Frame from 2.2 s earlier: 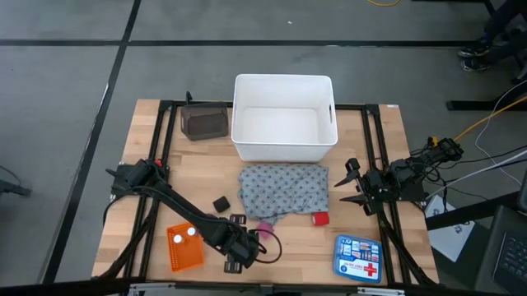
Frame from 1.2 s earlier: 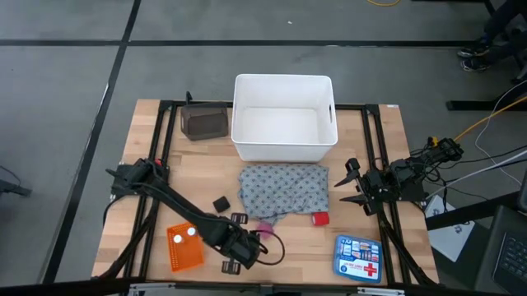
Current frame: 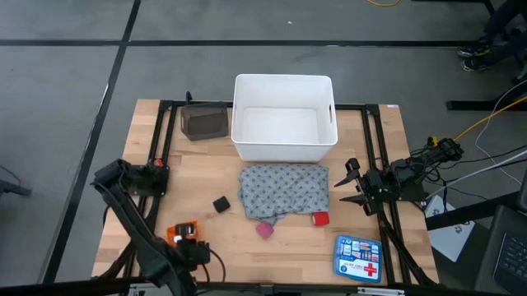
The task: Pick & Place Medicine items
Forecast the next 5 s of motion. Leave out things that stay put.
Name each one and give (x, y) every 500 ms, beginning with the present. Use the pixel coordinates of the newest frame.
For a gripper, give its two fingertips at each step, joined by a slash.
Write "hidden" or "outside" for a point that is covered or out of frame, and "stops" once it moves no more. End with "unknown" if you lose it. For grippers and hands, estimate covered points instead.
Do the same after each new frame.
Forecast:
robot's left gripper: (196, 249)/(196, 256) (191, 238)/(192, 244) (196, 242)/(197, 248) (196, 241)/(196, 246) (196, 243)/(197, 249) (197, 243)/(198, 255) (198, 234)/(199, 245) (214, 218)/(215, 229) (213, 189)/(214, 197) (211, 199)/(210, 207) (214, 194)/(214, 203)

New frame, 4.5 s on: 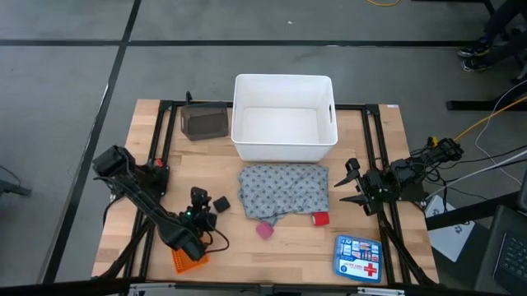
black bandage roll: (221, 204) (221, 204) hidden hidden hidden hidden hidden hidden hidden hidden (207, 118)
robot's left gripper: (211, 199)/(210, 207) (214, 194)/(214, 203) (222, 198)/(222, 209) (225, 196)/(228, 206) (223, 201)/(226, 212) (217, 198)/(221, 209) (215, 187)/(218, 196) (193, 142)/(199, 151) (186, 122)/(193, 129) (201, 108)/(208, 114) (202, 106)/(210, 111)

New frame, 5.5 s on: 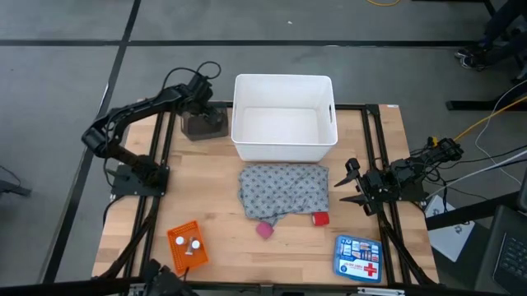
pink bandage roll: (264, 230) (264, 230) (264, 230) (264, 230) (264, 230) hidden hidden hidden hidden (262, 233) (238, 220)
robot's left gripper: (202, 105)/(212, 112) (213, 106)/(221, 113) (220, 154)/(219, 166) (239, 195)/(236, 211) (253, 216)/(248, 230) (269, 231)/(260, 245) (270, 226)/(261, 239) (264, 227)/(256, 240) (265, 227)/(258, 239) (264, 232)/(258, 241) (238, 217)/(234, 226)

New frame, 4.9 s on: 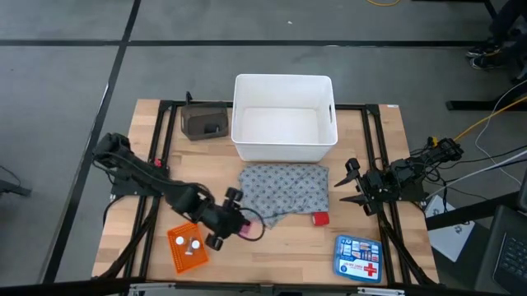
pink bandage roll: (243, 227) (219, 192) (200, 149) (197, 124) (203, 111) (211, 111) (215, 115) stops
robot's left gripper: (243, 221)/(238, 231) (219, 191)/(218, 201) (199, 145)/(202, 154) (192, 121)/(197, 129) (195, 108)/(201, 114) (201, 108)/(207, 114) (203, 109)/(212, 116) (214, 108)/(220, 116) (225, 143)/(222, 156) (241, 177)/(235, 193) (268, 202)/(263, 218)

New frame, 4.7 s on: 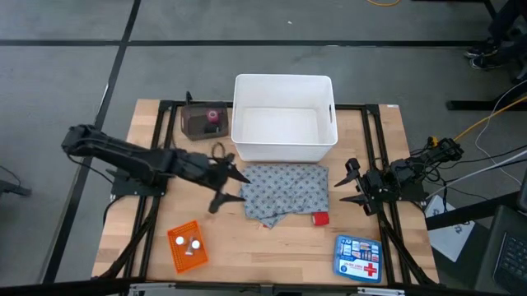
red bandage roll: (320, 218) (320, 218) (320, 218) (320, 218) (320, 218) (321, 218) (324, 223) (323, 234) (295, 233) (257, 222) (215, 226)
robot's left gripper: (250, 187)/(245, 203) (280, 202)/(278, 218) (307, 209)/(307, 225) (319, 213)/(320, 228) (320, 214)/(321, 229) (316, 214)/(318, 228) (321, 219)/(321, 232) (323, 230)/(321, 243) (297, 228)/(294, 241) (255, 215)/(254, 228) (210, 219)/(213, 233)

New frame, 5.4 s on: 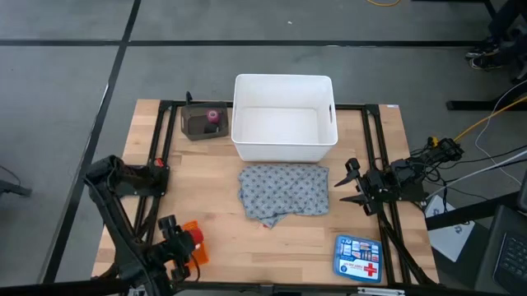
red bandage roll: (194, 237) (196, 225) (194, 201) (188, 162) (182, 135) (207, 125) (202, 109) (196, 106) (197, 111) (198, 115) (193, 125)
robot's left gripper: (189, 232)/(193, 245) (192, 236)/(196, 249) (190, 198)/(195, 210) (185, 159)/(192, 169) (178, 135)/(187, 143) (200, 121)/(208, 130) (195, 107)/(204, 113) (190, 104)/(199, 108) (191, 108)/(200, 112) (192, 107)/(202, 112) (202, 99)/(211, 106)

